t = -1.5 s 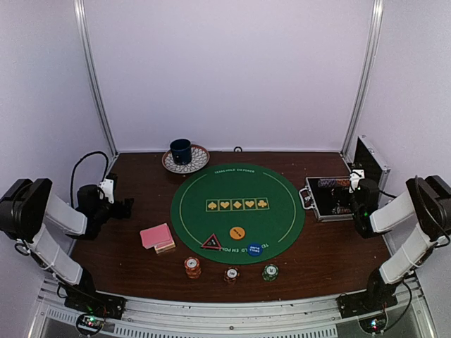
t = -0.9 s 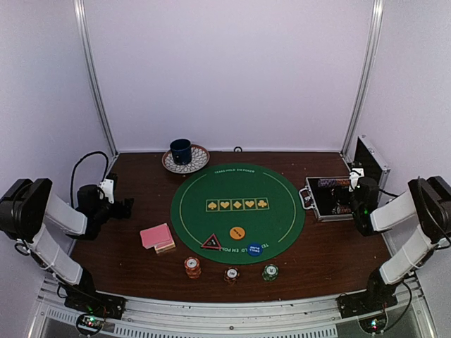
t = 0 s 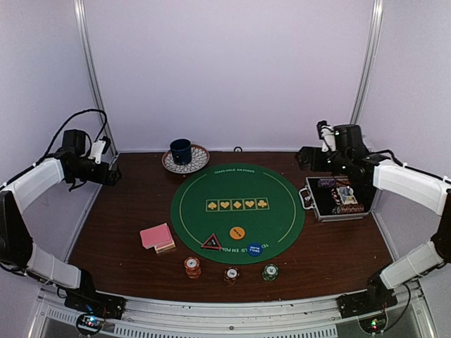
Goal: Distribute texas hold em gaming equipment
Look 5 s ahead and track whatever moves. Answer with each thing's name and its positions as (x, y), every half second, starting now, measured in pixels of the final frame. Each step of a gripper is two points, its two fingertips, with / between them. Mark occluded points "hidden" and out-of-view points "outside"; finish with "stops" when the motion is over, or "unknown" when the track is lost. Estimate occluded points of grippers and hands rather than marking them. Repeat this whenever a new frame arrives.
red and black triangular marker: (211, 243) (211, 243) (211, 243) (210, 242) (197, 234) (186, 217) stops
orange big blind button: (237, 232) hidden hidden hidden (237, 232) (237, 232) (237, 232) (237, 232) hidden hidden (236, 186)
robot's left gripper: (101, 172)/(122, 176) (101, 184)/(120, 190) (101, 183)/(121, 189) (102, 179)/(121, 185) (101, 178)/(120, 183) (101, 177)/(120, 183) (101, 179)/(120, 185) stops
robot's right gripper: (296, 155)/(319, 157) (226, 234)/(241, 221) (213, 249)/(222, 238) (215, 252)/(220, 246) (207, 242)/(209, 239) (195, 224)/(197, 222) (201, 223)/(215, 212) (230, 230)/(247, 219) (232, 236)/(248, 226) (234, 232)/(245, 226) (236, 203)/(245, 199)

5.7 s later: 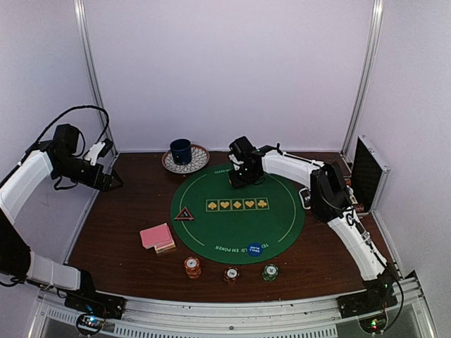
blue small blind button: (254, 249) (254, 249) (254, 249) hidden hidden hidden hidden (277, 239) hidden hidden hidden
robot's right gripper: (235, 184)/(244, 181) (232, 186)/(248, 181) (244, 232)/(260, 221) (247, 249)/(262, 237) (247, 251)/(258, 241) (265, 243)/(275, 235) (270, 241)/(285, 230) (269, 253)/(286, 236) (266, 274)/(283, 256) (263, 276)/(275, 262) (265, 278)/(273, 268)

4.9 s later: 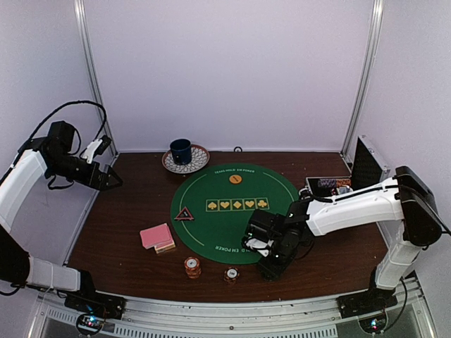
robot's right gripper: (264, 278)/(273, 268) (265, 279)/(274, 268) (267, 278)/(274, 269) (260, 262)/(268, 253) (246, 195)/(255, 189) (244, 183)/(252, 179) (247, 188)/(256, 184) (244, 186)/(259, 179) (249, 221)/(268, 206) (264, 273)/(280, 256) (264, 276)/(276, 263)

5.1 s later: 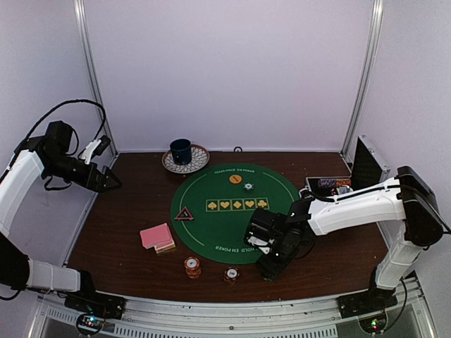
robot's right gripper: (264, 276)/(276, 263) (264, 277)/(275, 266) (267, 276)/(274, 268) (242, 250)/(250, 241) (201, 237)/(209, 230) (193, 229)/(201, 223) (191, 229)/(205, 216) (232, 230)/(249, 215) (267, 274)/(283, 257) (261, 280)/(275, 265) (263, 279)/(272, 269)

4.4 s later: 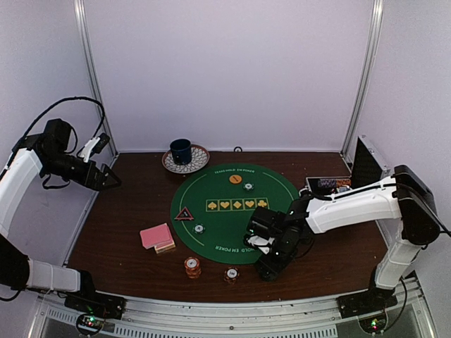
robot's right gripper: (262, 279)/(276, 264) (263, 279)/(273, 268) (266, 277)/(274, 268) (264, 248)/(272, 240) (278, 225)/(288, 220) (280, 228)/(289, 224) (274, 223)/(291, 215) (235, 264)/(251, 244) (223, 283)/(236, 261) (225, 283)/(234, 266) (226, 279)/(231, 269)

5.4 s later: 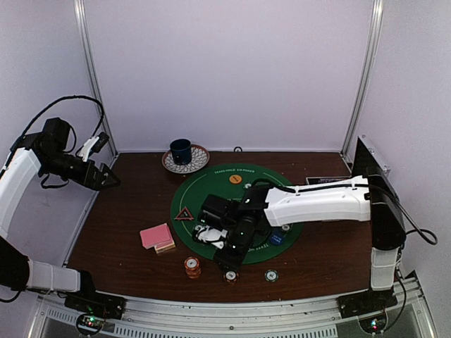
robot's right gripper: (223, 268)/(229, 258) (242, 190)/(252, 184) (256, 179)/(265, 176) (259, 183)/(267, 181) (254, 182)/(269, 178) (244, 175)/(262, 167) (218, 249)/(236, 227) (222, 267)/(239, 244) (223, 271)/(237, 251) (226, 283)/(236, 266) (228, 281)/(234, 269)

